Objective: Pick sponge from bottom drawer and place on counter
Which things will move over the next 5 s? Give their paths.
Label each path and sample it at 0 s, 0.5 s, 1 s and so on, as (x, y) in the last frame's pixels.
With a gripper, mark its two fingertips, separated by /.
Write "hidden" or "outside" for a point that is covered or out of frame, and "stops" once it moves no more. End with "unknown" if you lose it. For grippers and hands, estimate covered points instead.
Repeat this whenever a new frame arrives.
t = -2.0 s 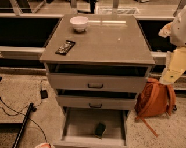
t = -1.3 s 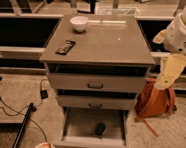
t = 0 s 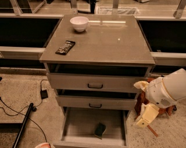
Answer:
robot gripper: (135, 85)/(137, 125) (126, 93)/(128, 132) (117, 101)/(119, 139) (111, 107)/(111, 142) (107, 108)/(105, 139) (107, 115)/(102, 142) (106, 115)/(100, 140) (107, 118)/(100, 141) (107, 120)/(100, 143) (106, 119)/(99, 140) (105, 120)/(97, 138)

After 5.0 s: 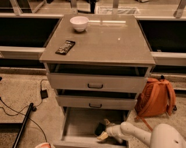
green and yellow sponge: (100, 130) (100, 130) (100, 130) (100, 130) (100, 131) (102, 128) (107, 127) (107, 126) (105, 118) (103, 106) (102, 97)
robot gripper: (105, 120)/(97, 138) (103, 121)/(97, 137) (102, 123)/(96, 136) (101, 123)/(96, 136) (101, 124)/(96, 137) (103, 119)/(100, 136) (107, 117)/(105, 137) (107, 116)/(105, 136) (104, 107)/(104, 128) (100, 93)/(103, 116) (99, 84)/(104, 108)

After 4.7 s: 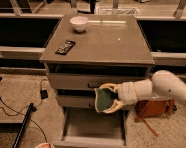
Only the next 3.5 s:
green and yellow sponge: (103, 100) (102, 95) (105, 81) (111, 62) (115, 50) (115, 44) (110, 46) (106, 49)
robot gripper: (100, 87)/(103, 111) (99, 82)/(104, 106) (102, 68)/(106, 91) (108, 50)/(110, 70) (116, 40)/(112, 56) (120, 35)/(110, 47) (115, 38)/(104, 48) (112, 41)/(101, 50)

